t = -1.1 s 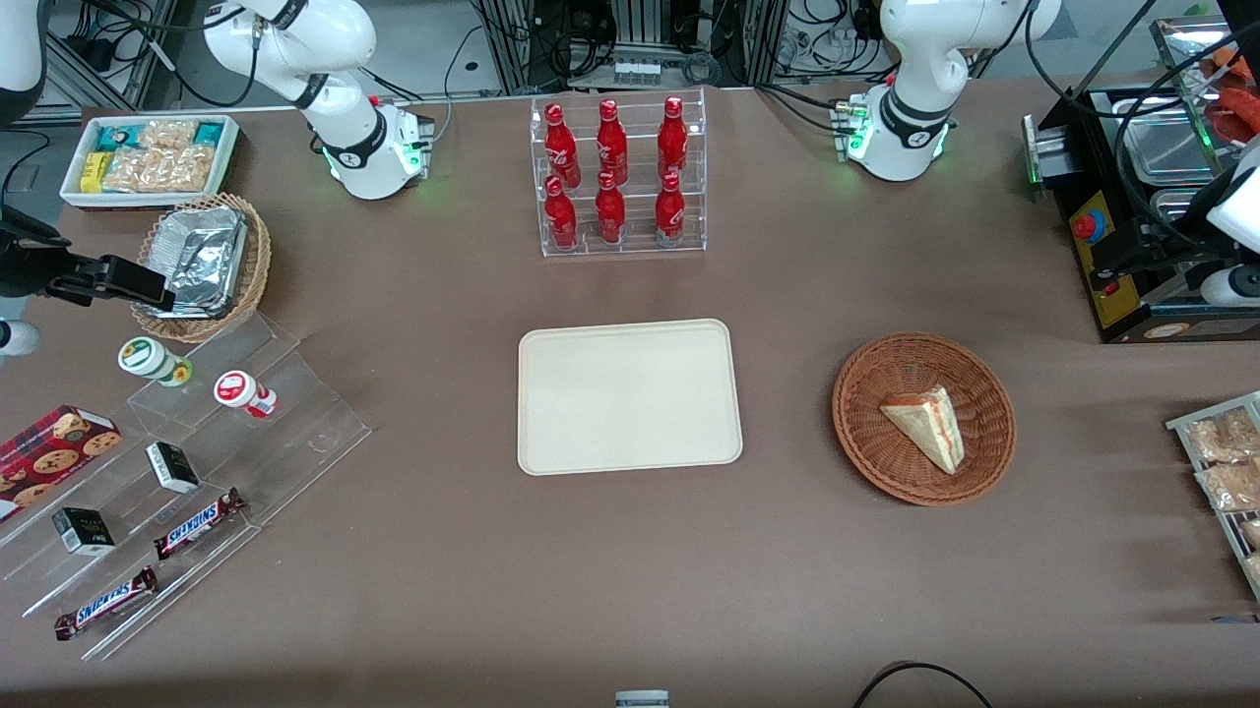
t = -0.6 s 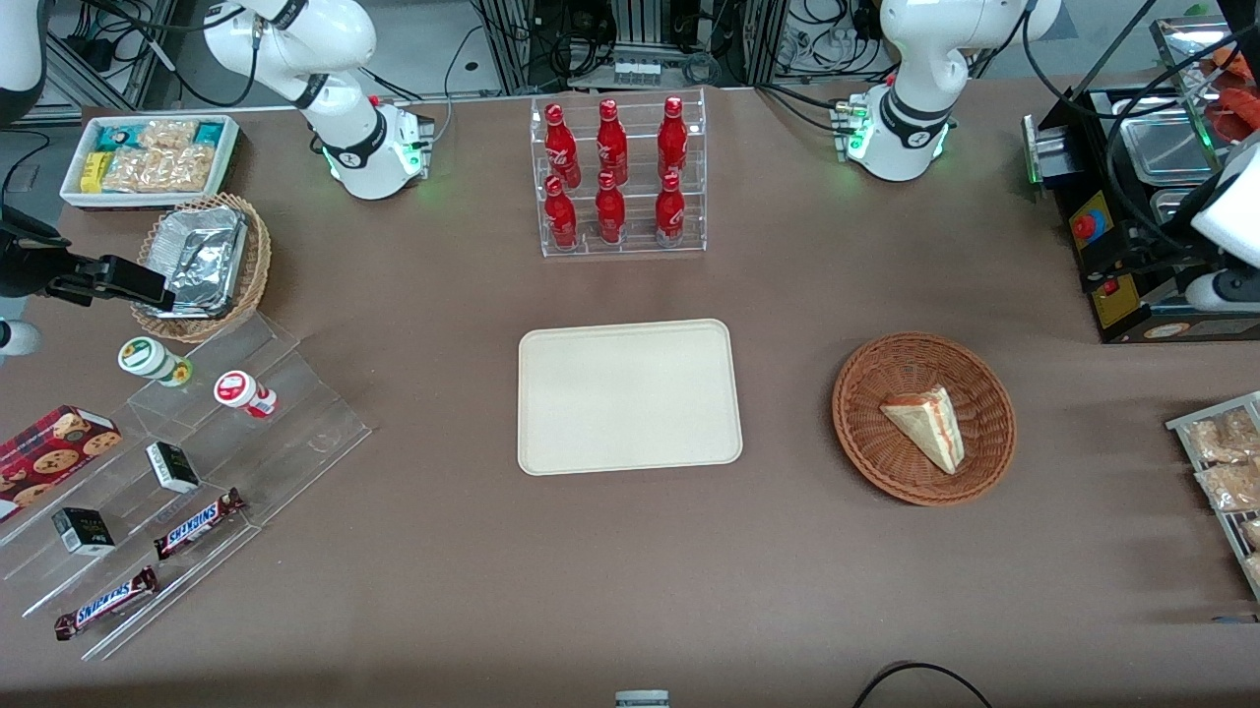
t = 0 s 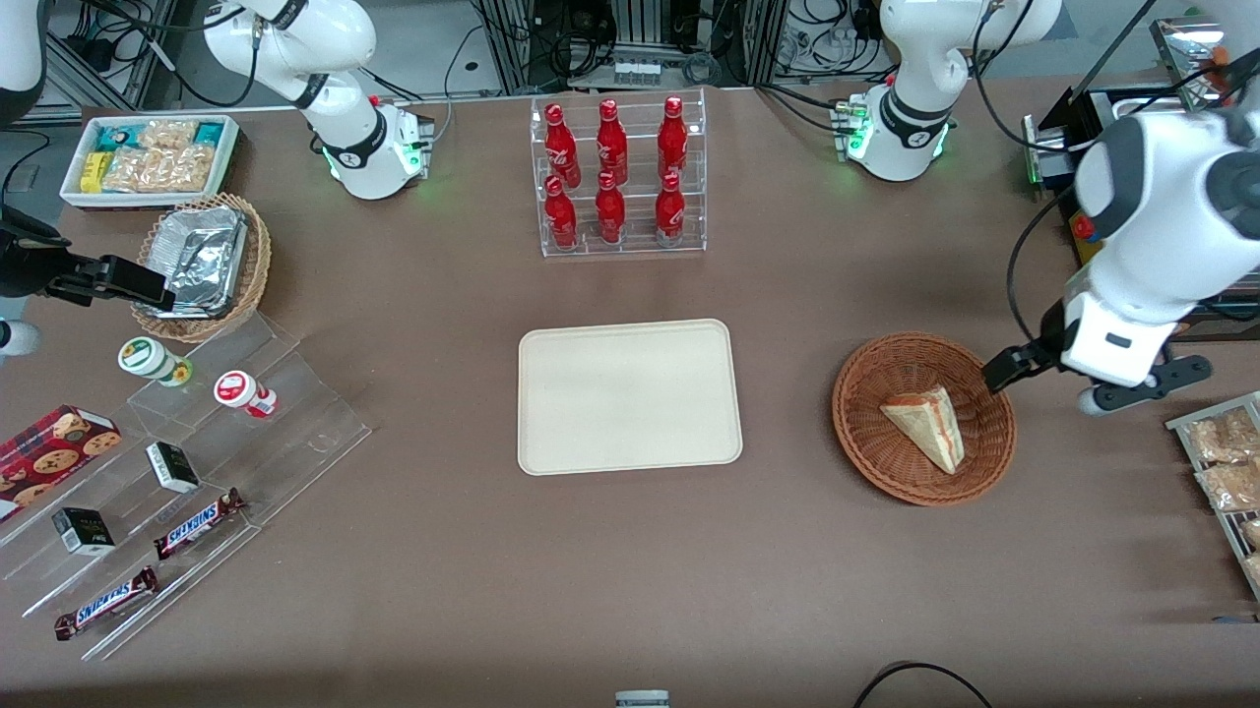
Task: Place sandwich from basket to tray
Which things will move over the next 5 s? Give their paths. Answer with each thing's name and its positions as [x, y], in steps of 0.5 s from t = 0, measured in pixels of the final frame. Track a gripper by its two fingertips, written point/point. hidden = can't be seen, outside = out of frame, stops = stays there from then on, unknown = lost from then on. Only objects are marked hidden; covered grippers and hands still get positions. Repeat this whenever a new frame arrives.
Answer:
triangular sandwich: [927, 425] [927, 425] [927, 425] [927, 425] [929, 431] [921, 424] [851, 411] [732, 406] [664, 411] [632, 417] [626, 410]
gripper: [993, 387]/[1053, 366] [948, 414]/[993, 386] [925, 419]/[967, 393] [916, 420]/[957, 394] [914, 418]/[934, 406] [935, 407]/[946, 402] [837, 375]/[849, 373] [712, 372]/[723, 370] [656, 384]/[666, 383] [628, 394]/[637, 394] [623, 387]/[633, 387]

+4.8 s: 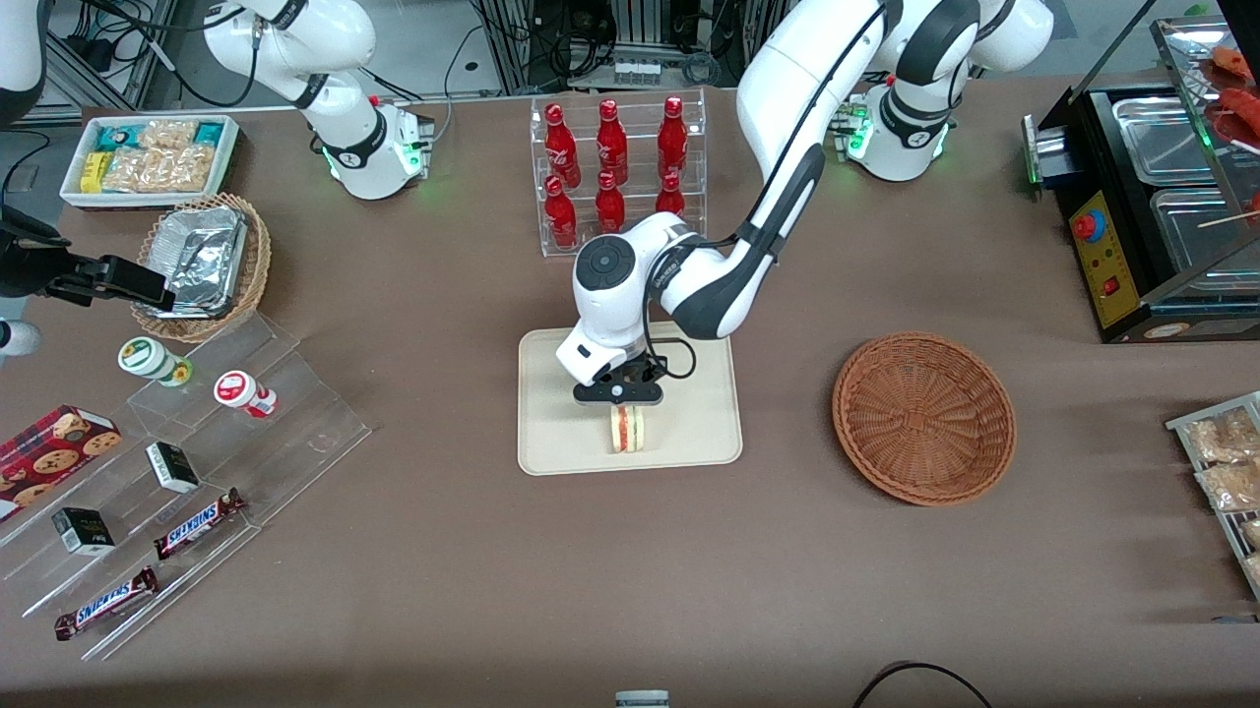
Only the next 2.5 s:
gripper: [624, 389]/[634, 389] [621, 387]/[635, 387] [589, 386]/[644, 384] [686, 392]/[752, 375] [859, 370]/[934, 352] [989, 342]/[1068, 331]

